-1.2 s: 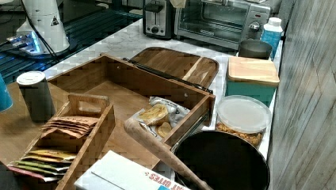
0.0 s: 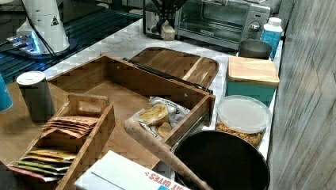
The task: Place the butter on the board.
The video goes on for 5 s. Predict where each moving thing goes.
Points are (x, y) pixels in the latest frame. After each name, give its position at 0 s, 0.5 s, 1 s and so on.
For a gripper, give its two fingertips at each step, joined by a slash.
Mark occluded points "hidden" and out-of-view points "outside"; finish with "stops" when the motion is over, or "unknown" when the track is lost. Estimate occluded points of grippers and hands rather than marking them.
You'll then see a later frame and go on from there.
pale butter stick block: (167, 31) (162, 41) (161, 47) (163, 48) (166, 48) (161, 54) stops
black robot gripper: (160, 29)/(173, 28) (156, 40)/(168, 39) (154, 46)/(166, 45) (157, 47)/(169, 46) (160, 48)/(172, 47) (154, 53)/(167, 52) (148, 54)/(169, 54) (146, 52)/(171, 52) (147, 50)/(173, 50) stops

